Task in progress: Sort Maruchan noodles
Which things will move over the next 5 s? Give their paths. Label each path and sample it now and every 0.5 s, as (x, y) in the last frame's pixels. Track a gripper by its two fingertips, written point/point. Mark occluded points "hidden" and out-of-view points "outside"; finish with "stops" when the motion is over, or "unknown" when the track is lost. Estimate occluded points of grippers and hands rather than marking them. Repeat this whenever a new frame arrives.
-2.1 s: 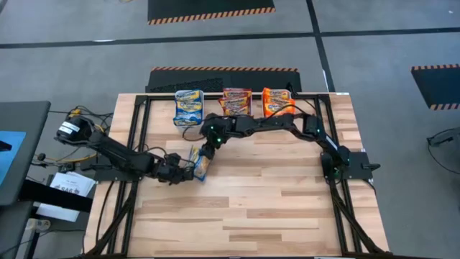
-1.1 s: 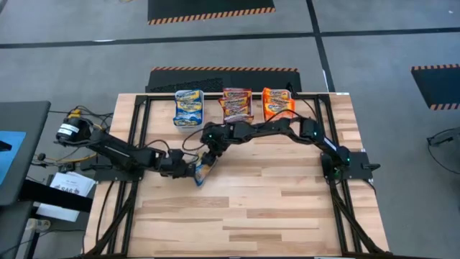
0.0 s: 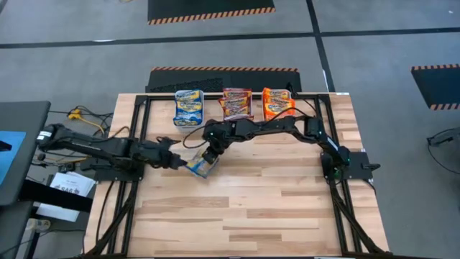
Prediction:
blue Maruchan noodle packet: (202, 164) (190, 156) (183, 115) (185, 93) (186, 95) (186, 101) (187, 103) (187, 105) stops
robot's left gripper: (188, 163)/(188, 163) (180, 155)/(180, 155) (176, 145)/(176, 145) (171, 130)/(171, 130) (170, 130)/(170, 130) (171, 132)/(171, 132) (172, 134)/(172, 134) (172, 134)/(172, 134) (172, 135)/(172, 135) (169, 128)/(169, 128) (158, 109)/(158, 109)
robot's right gripper: (204, 159)/(204, 159) (194, 148)/(194, 147) (190, 111)/(190, 111) (194, 79)/(194, 79) (193, 91)/(193, 91) (192, 98)/(192, 98) (191, 101)/(192, 101) (192, 107)/(196, 106) (193, 111)/(199, 109) (187, 92)/(192, 90) (198, 51)/(202, 47)

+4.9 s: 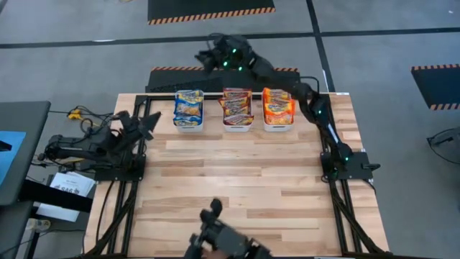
blue Maruchan noodle packet: (188, 107) (188, 107) (188, 107) (188, 107) (188, 107) (189, 112) (191, 116) (191, 119) (191, 122) stops
white bin of blue noodle packets: (189, 112) (189, 112) (189, 112) (189, 112) (189, 112) (190, 116) (191, 120) (192, 123) (192, 126) stops
robot's left gripper: (162, 113)/(162, 113) (150, 89)/(150, 89) (162, 68)/(163, 68) (180, 77)/(180, 77) (184, 86)/(184, 86) (187, 93)/(187, 93) (194, 106)/(194, 106) (189, 112)/(189, 112) (191, 118)/(191, 118) (195, 106)/(195, 106) (194, 116)/(194, 116)
robot's right gripper: (194, 58)/(198, 54) (206, 40)/(209, 37) (221, 24)/(224, 20) (227, 32)/(230, 28) (223, 42)/(226, 38) (222, 43)/(225, 38) (223, 42)/(226, 38) (223, 41)/(227, 36) (223, 44)/(227, 39) (220, 51)/(223, 46) (220, 51)/(223, 46)

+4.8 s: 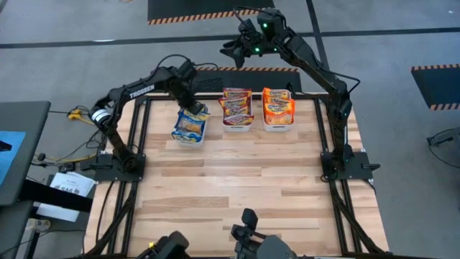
blue Maruchan noodle packet: (191, 123) (190, 129) (191, 130) (191, 131) stops
white bin of blue noodle packets: (192, 127) (191, 132) (191, 133) stops
robot's left gripper: (195, 110)/(195, 110) (194, 119)/(194, 119) (192, 125)/(192, 125) (189, 128)/(189, 128) (180, 125)/(180, 125) (175, 113)/(175, 113) (175, 107)/(175, 107) (169, 128)/(169, 128) (172, 153)/(172, 153) (181, 157)/(181, 157) (185, 156)/(185, 156)
robot's right gripper: (220, 51)/(223, 46) (221, 49)/(225, 44) (223, 57)/(227, 52) (224, 91)/(226, 87) (208, 127)/(212, 122) (197, 110)/(201, 107) (189, 89)/(194, 87) (192, 114)/(196, 111) (193, 117)/(198, 114) (196, 120)/(201, 117) (193, 126)/(198, 123)

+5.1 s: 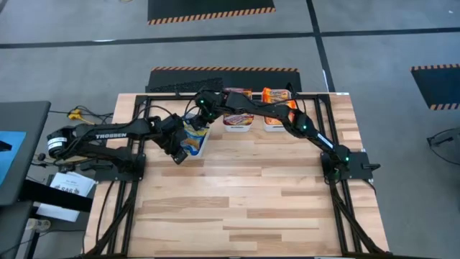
white bin of blue noodle packets: (191, 136) (201, 137) (203, 137) (203, 137) (203, 137) (202, 137) (201, 137) (199, 135) (198, 134) (196, 134) (194, 133)
robot's left gripper: (185, 156)/(185, 156) (187, 152)/(187, 152) (188, 150)/(188, 150) (189, 150)/(189, 150) (189, 146)/(189, 146) (181, 129)/(181, 129) (178, 130)/(178, 130) (180, 133)/(180, 133) (183, 133)/(183, 133) (181, 136)/(181, 136) (183, 141)/(183, 141)
robot's right gripper: (193, 128)/(197, 125) (191, 135)/(195, 133) (195, 135)/(199, 132) (198, 139)/(201, 136) (195, 132)/(200, 129) (207, 138)/(211, 135) (219, 146)/(223, 143) (212, 136)/(216, 133) (207, 122)/(211, 120) (210, 141)/(213, 138) (207, 137)/(210, 135)

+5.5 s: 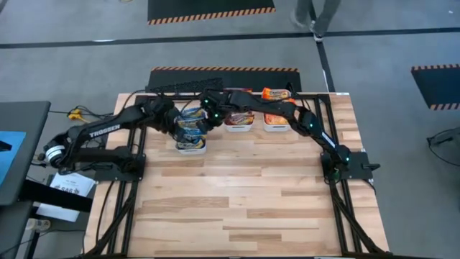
blue Maruchan noodle packet: (190, 142) (190, 142) (190, 142) (190, 142) (191, 138) (192, 131) (194, 124) stops
white bin of blue noodle packets: (191, 132) (191, 132) (191, 132) (191, 132) (192, 128) (194, 122) (196, 115) stops
robot's left gripper: (182, 131)/(182, 131) (179, 130)/(179, 130) (187, 151)/(187, 151) (188, 159)/(188, 159) (188, 146)/(188, 146) (191, 140)/(191, 140) (196, 134)/(196, 134) (199, 133)/(199, 133) (190, 130)/(190, 130) (174, 139)/(174, 139) (178, 153)/(178, 153)
robot's right gripper: (203, 130)/(207, 128) (202, 110)/(206, 108) (207, 80)/(211, 79) (205, 84)/(208, 82) (203, 86)/(207, 85) (203, 86)/(207, 84) (204, 86)/(207, 85) (202, 91)/(206, 89) (223, 120)/(224, 117) (249, 107)/(251, 100) (273, 104)/(276, 98)

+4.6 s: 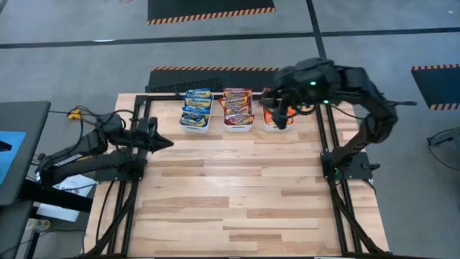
robot's left gripper: (174, 142)/(174, 142) (178, 157)/(178, 157) (179, 159)/(179, 159) (178, 153)/(178, 153) (179, 151)/(179, 151) (179, 152)/(179, 152) (182, 153)/(182, 153) stops
robot's right gripper: (256, 104)/(259, 97) (279, 106)/(281, 100) (291, 125)/(292, 119) (294, 137)/(295, 132) (289, 143)/(290, 138) stops

